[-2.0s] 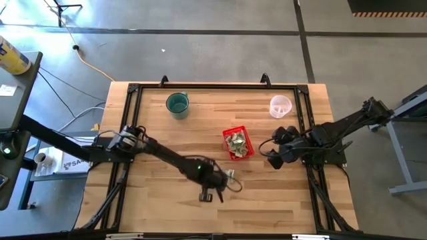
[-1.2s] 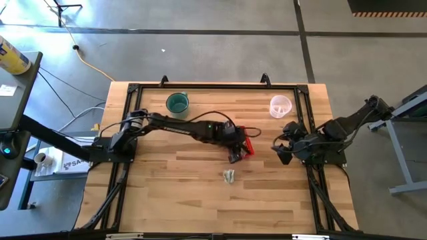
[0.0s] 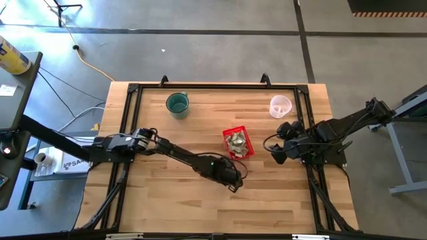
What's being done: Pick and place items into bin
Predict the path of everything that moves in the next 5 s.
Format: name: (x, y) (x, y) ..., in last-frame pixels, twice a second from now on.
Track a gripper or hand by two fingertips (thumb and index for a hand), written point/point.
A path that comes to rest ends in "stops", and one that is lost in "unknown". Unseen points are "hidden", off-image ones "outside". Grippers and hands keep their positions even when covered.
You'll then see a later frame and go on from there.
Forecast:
silver wrapped packet: hidden hidden (234, 178) hidden hidden hidden hidden hidden (238, 139) stops
robot's left gripper: (226, 177)/(228, 179) (226, 164)/(226, 164) (230, 142)/(235, 146) (225, 167)/(234, 176) (228, 170)/(236, 179) (225, 168)/(227, 171) (241, 149)/(242, 150) (236, 140)/(244, 146) (226, 148)/(237, 162) (236, 152)/(241, 165) (198, 134)/(198, 146)
robot's right gripper: (269, 147)/(277, 137) (270, 146)/(277, 137) (270, 146)/(277, 137) (270, 145)/(277, 135) (271, 146)/(278, 136) (271, 146)/(278, 136) (272, 144)/(279, 134) (279, 143)/(286, 133) (276, 145)/(282, 136) (281, 147)/(279, 138) (295, 139)/(291, 128)

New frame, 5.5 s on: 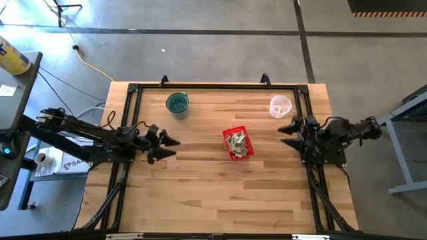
robot's left gripper: (182, 143)/(177, 154) (168, 137)/(165, 148) (166, 134)/(168, 141) (166, 132)/(168, 143) stops
robot's right gripper: (282, 141)/(277, 131) (284, 131)/(281, 123) (278, 131)/(278, 121) (277, 124)/(282, 113) (275, 139)/(276, 126) stops

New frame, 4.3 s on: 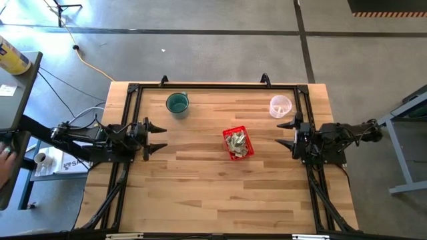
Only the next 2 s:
human hand: (0, 156)/(2, 143) (0, 145)/(5, 133) stops

